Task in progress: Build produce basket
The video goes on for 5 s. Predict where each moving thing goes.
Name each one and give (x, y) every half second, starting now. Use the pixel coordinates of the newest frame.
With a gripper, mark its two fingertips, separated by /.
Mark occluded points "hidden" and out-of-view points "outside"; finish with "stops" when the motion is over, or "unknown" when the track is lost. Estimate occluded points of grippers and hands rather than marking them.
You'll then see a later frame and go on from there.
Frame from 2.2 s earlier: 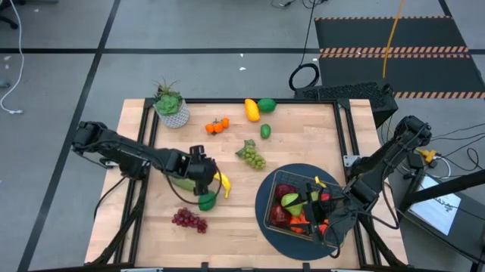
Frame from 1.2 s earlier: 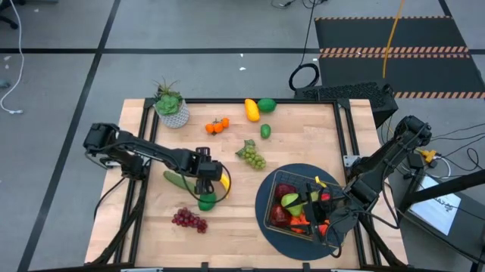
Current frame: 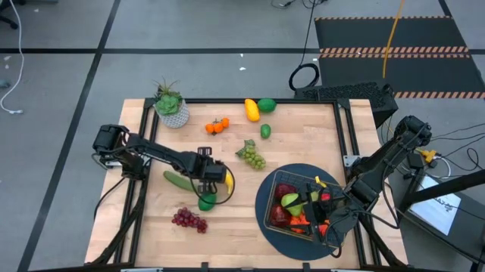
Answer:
yellow banana: (221, 175) (228, 170) (235, 165) (242, 168) (249, 172) (255, 178) (259, 177) (262, 177) (265, 184) (269, 191) (270, 193)
robot's left gripper: (211, 166)/(211, 173) (227, 155)/(228, 162) (234, 155)/(233, 161) (241, 164)/(239, 168) (244, 163)/(244, 170) (245, 171)/(248, 179) (248, 176)/(253, 182) (254, 176)/(258, 183) (261, 183)/(264, 191) (264, 188)/(266, 196) (265, 187)/(267, 197)
robot's right gripper: (287, 226)/(284, 209) (280, 207)/(282, 191) (274, 202)/(277, 187) (286, 220)/(284, 203) (287, 219)/(284, 203) (287, 219)/(284, 203) (287, 219)/(284, 203) (285, 214)/(284, 197) (283, 209)/(283, 192) (283, 210)/(282, 192) (287, 205)/(287, 187)

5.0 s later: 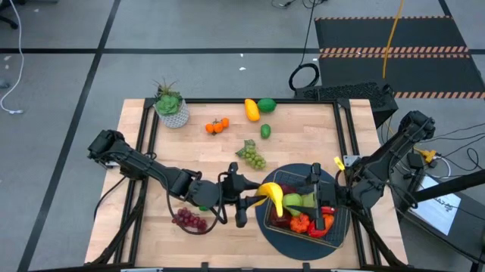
yellow banana: (270, 193) (270, 193) (271, 190) (271, 190) (272, 188) (281, 191) (293, 193) (308, 192) (315, 192) (314, 195) (313, 197)
robot's left gripper: (265, 187)/(267, 197) (266, 187)/(268, 196) (266, 185)/(268, 194) (267, 184)/(269, 193) (267, 184)/(269, 194) (261, 186)/(263, 205) (258, 188)/(260, 204) (258, 187)/(260, 200) (256, 186)/(259, 199) (254, 186)/(256, 199) (239, 187)/(242, 199)
robot's right gripper: (287, 205)/(287, 187) (284, 196)/(285, 178) (275, 196)/(275, 177) (268, 191)/(268, 173) (267, 187)/(266, 178) (276, 192)/(275, 183) (290, 192)/(289, 184) (308, 191)/(310, 185) (315, 193)/(317, 187) (313, 198)/(316, 187) (308, 209)/(308, 197)

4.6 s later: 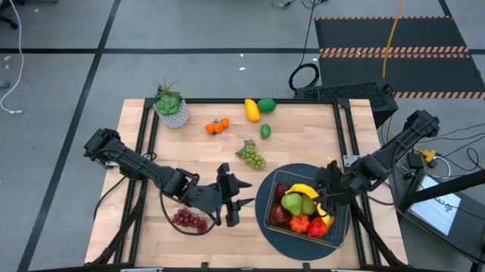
yellow-orange mango: (252, 110) (252, 110) (252, 110) (252, 110) (252, 110) (252, 110) (252, 110) (251, 109) (249, 109) (246, 112) (254, 126)
robot's left gripper: (252, 186)/(255, 199) (237, 183)/(240, 195) (237, 162)/(243, 173) (231, 151)/(238, 161) (230, 146)/(237, 156) (229, 149)/(236, 158) (230, 149)/(236, 158) (230, 149)/(237, 158) (231, 149)/(238, 158) (231, 149)/(238, 158) (232, 152)/(238, 162)
robot's right gripper: (312, 200)/(315, 189) (307, 209)/(306, 196) (294, 167)/(300, 154) (271, 121)/(278, 111) (253, 105)/(262, 98) (247, 112)/(259, 103) (246, 118)/(258, 110) (248, 120)/(259, 112) (247, 117)/(257, 109) (247, 118)/(253, 113) (253, 133)/(258, 125)

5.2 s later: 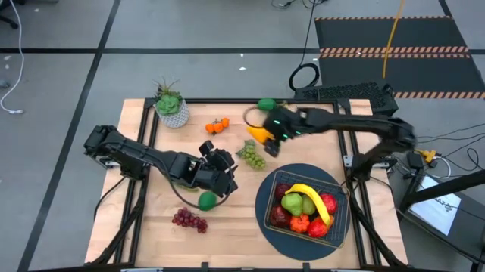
yellow-orange mango: (260, 134) (283, 150) (288, 167) (285, 175) (284, 179) (284, 181) (284, 178) (284, 175) (284, 173) (284, 171) (284, 175)
robot's left gripper: (232, 155)/(238, 165) (233, 162)/(239, 172) (234, 166)/(240, 177) (234, 166)/(240, 176) (238, 167)/(244, 177) stops
robot's right gripper: (263, 143)/(268, 134) (292, 162)/(296, 153) (293, 179)/(293, 167) (289, 184)/(288, 170) (289, 184)/(288, 170) (289, 182)/(288, 171) (289, 183)/(288, 170) (289, 184)/(288, 170) (289, 183)/(288, 171) (289, 182)/(288, 171) (290, 187)/(288, 176)

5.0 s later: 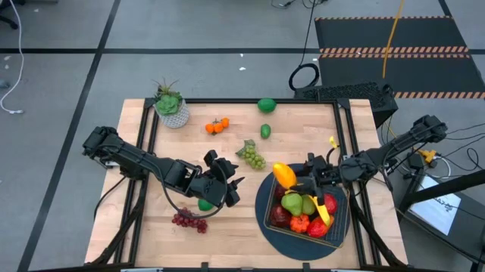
yellow-orange mango: (284, 175) (294, 193) (300, 209) (306, 223) (301, 226) stops
robot's left gripper: (239, 167)/(245, 177) (239, 167)/(245, 178) (239, 167)/(245, 178) (239, 167)/(245, 178) (237, 177)/(241, 189) (225, 193)/(229, 205) (213, 192)/(217, 204) (194, 189)/(195, 203) (185, 182)/(184, 196) (181, 176)/(178, 187) (180, 177)/(178, 185)
robot's right gripper: (290, 187)/(288, 176) (301, 204)/(299, 193) (309, 220)/(307, 208) (319, 232)/(315, 218) (314, 222)/(310, 206) (299, 212)/(298, 197) (294, 217)/(293, 205) stops

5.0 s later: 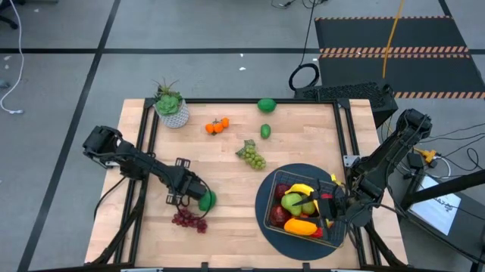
green cucumber: hidden hidden (208, 171) (223, 171) (246, 181) (252, 193) (252, 194) (253, 193) (255, 195) (256, 195) (259, 194)
robot's left gripper: (180, 177)/(178, 185) (188, 175)/(187, 184) (208, 167)/(210, 175) (222, 167)/(227, 175) (244, 178)/(249, 185) (252, 192)/(256, 198) (252, 194)/(256, 199) (253, 193)/(256, 200) (257, 190)/(256, 201) (258, 190)/(255, 200) (264, 188)/(263, 199)

